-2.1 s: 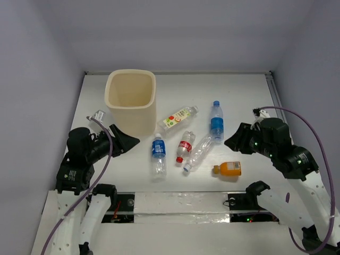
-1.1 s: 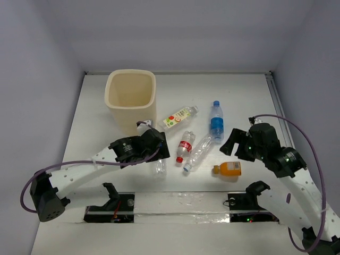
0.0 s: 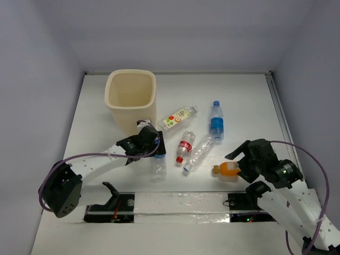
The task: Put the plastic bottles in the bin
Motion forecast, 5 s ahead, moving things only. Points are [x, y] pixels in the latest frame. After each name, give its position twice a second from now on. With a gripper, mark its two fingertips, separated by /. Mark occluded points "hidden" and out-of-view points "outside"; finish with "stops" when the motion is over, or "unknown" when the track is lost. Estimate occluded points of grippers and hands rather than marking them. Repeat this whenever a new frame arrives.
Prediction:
blue-label bottle with white cap: [159, 157] [156, 152] [152, 144] [143, 127] [139, 99] [134, 79] [130, 81] [133, 110] hidden [135, 106] [135, 106]
small orange bottle: [228, 169] [228, 169] [228, 168] [228, 162] [229, 151] [219, 126] [183, 82] [150, 69] hidden hidden hidden
left gripper: [161, 132]/[165, 153] [158, 139]/[164, 155] [151, 139]/[159, 146] [141, 124]/[152, 130] [136, 100]/[148, 104] [128, 81]/[144, 83] [118, 75]/[139, 75] [112, 80]/[130, 82] [153, 83]/[158, 85] [188, 101]/[194, 104] [186, 103]/[199, 112]
right gripper: [225, 157]/[237, 174] [225, 159]/[236, 179] [224, 160]/[235, 178] [223, 153]/[234, 169] [224, 143]/[234, 157] [213, 120]/[224, 131] [175, 81]/[189, 89] [145, 71]/[157, 77] [153, 75]/[159, 83] [218, 117]/[221, 124] [219, 126]/[225, 133]

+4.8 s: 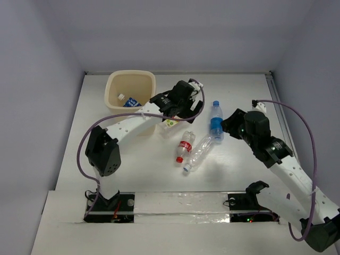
bottle with fruit label: [177, 118] [177, 118] [177, 117] [181, 102] [160, 58] [132, 63] [129, 78] [138, 92] [143, 96] stops
blue-label bottle with blue cap: [217, 122] [217, 122] [217, 122] [217, 122] [219, 122] [227, 110] [200, 73] [156, 71] [130, 76] [128, 83] [127, 89]
left gripper: [187, 102]/[200, 113] [185, 103]/[197, 112] [184, 104]/[195, 112] [185, 89]/[195, 97] [157, 51]/[170, 58] [129, 63]/[142, 68] [115, 78]/[135, 81] [108, 86]/[129, 86] [108, 89]/[128, 89] [138, 106]/[154, 107] [167, 123]/[180, 125]
right gripper: [221, 124]/[224, 131] [217, 129]/[226, 136] [215, 123]/[226, 129] [212, 114]/[224, 117] [212, 117]/[226, 119] [220, 105]/[234, 109] [191, 69]/[209, 78] [146, 66]/[163, 76] [127, 76]/[143, 85] [159, 103]/[173, 112] [191, 129]/[202, 139]

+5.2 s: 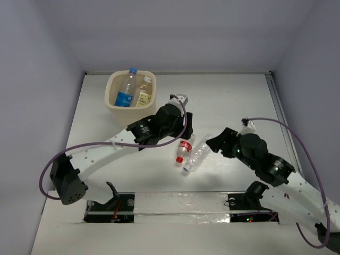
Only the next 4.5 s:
red-label cola bottle: [185, 147] [185, 141] [184, 134] [183, 127] [141, 87] [126, 90] [123, 98] stops
clear unlabeled bottle: [200, 152] [199, 152] [199, 152] [198, 152] [199, 137] [185, 94] [155, 68] [141, 79] [139, 92] [139, 95]
left gripper: [181, 131]/[192, 133] [180, 129]/[192, 131] [179, 125]/[190, 127] [177, 121]/[189, 122] [133, 86]/[146, 86] [109, 84]/[136, 85] [103, 85]/[133, 84] [99, 80]/[130, 76] [99, 78]/[127, 72] [98, 83]/[120, 75]
right gripper: [206, 142]/[216, 152] [203, 145]/[219, 154] [200, 143]/[215, 152] [197, 142]/[211, 149] [195, 124]/[208, 131] [181, 79]/[195, 90] [151, 52]/[162, 65] [134, 77]/[145, 83] [147, 90]/[156, 97] [191, 80]/[197, 101]

